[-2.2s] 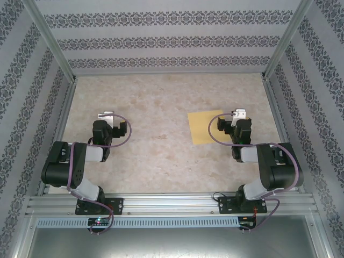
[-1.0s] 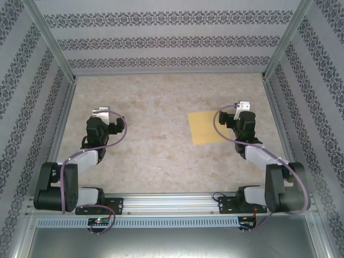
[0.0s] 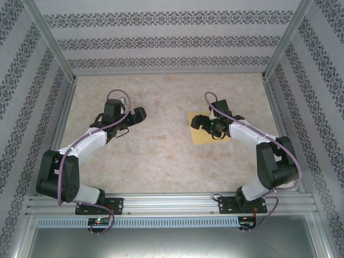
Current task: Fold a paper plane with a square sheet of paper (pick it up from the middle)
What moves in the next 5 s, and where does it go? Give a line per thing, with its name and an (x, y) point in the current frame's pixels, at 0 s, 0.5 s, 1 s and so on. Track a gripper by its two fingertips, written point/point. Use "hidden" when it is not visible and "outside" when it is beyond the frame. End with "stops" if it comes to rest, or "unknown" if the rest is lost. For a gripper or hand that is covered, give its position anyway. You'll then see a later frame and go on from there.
yellow square paper sheet: (209, 127) (201, 129) (196, 130) (194, 130) (184, 130) (180, 130) stops
robot's left gripper: (128, 119)/(143, 113) (131, 119)/(147, 114) (129, 118)/(145, 113) (128, 119)/(144, 114) (130, 119)/(146, 115) (133, 122)/(149, 118) stops
robot's right gripper: (194, 125)/(208, 130) (190, 131)/(204, 137) (180, 129)/(195, 135) (190, 129)/(204, 134) (175, 132)/(190, 134) (173, 128)/(188, 129) (174, 134)/(188, 137) (171, 130)/(188, 131) (171, 130)/(189, 128) (172, 132)/(189, 130) (172, 132)/(188, 131)

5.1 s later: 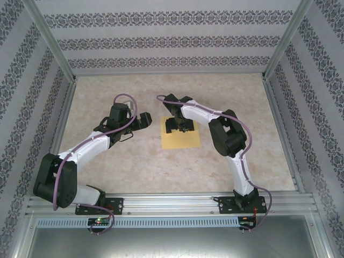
yellow square paper sheet: (180, 132) (180, 132) (179, 132) (179, 132) (178, 132) (171, 128) (175, 132) (178, 136) (174, 135) stops
robot's left gripper: (133, 122)/(149, 118) (133, 122)/(149, 118) (133, 123)/(149, 119) (133, 123)/(149, 119) (133, 123)/(149, 119) (133, 123)/(149, 119) (135, 124)/(151, 121) (140, 123)/(156, 120) (140, 124)/(156, 121) (142, 126)/(158, 124) (142, 127)/(158, 124)
robot's right gripper: (173, 132)/(188, 131) (172, 130)/(189, 129) (171, 132)/(188, 130) (172, 131)/(186, 130) (173, 130)/(179, 130) (168, 121)/(172, 125) (177, 131)/(186, 135) (178, 132)/(186, 135) (173, 133)/(181, 135) (178, 131)/(189, 134) (176, 133)/(188, 136)

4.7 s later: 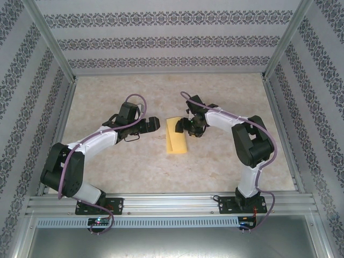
robot's left gripper: (142, 127)/(158, 124) (142, 127)/(158, 124) (142, 127)/(158, 124) (144, 128)/(158, 125) (154, 127)/(156, 126) (169, 132)/(169, 132) (169, 134)/(169, 134) stops
robot's right gripper: (178, 132)/(190, 135) (176, 133)/(189, 136) (176, 133)/(189, 136) (176, 133)/(189, 136) (177, 133)/(189, 136) (176, 133)/(189, 137) (176, 133)/(189, 137) (179, 125)/(186, 128) (176, 134)/(177, 134) (179, 139)/(181, 140) (178, 139)/(180, 139)

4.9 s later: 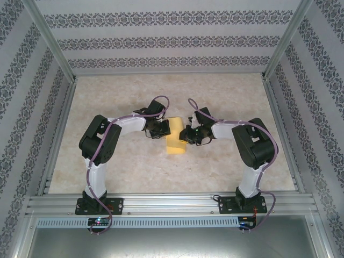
robot's right gripper: (179, 139)/(181, 140) (178, 144)/(180, 145) (179, 143)/(181, 144) (179, 148)/(181, 149) (179, 147)/(182, 148) (183, 137)/(188, 140) (183, 140)/(186, 141) (182, 139)/(186, 141) stops

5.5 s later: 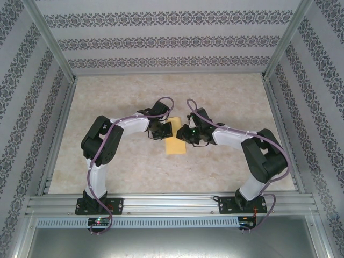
robot's right gripper: (177, 137)/(179, 138) (178, 147)/(180, 147) (179, 149)/(181, 150) (179, 127)/(180, 127) (179, 135)/(180, 135) (179, 139)/(180, 140) (179, 134)/(180, 135) (179, 130)/(180, 131) (179, 133)/(180, 133) (179, 129)/(180, 129) (180, 127)/(181, 128)

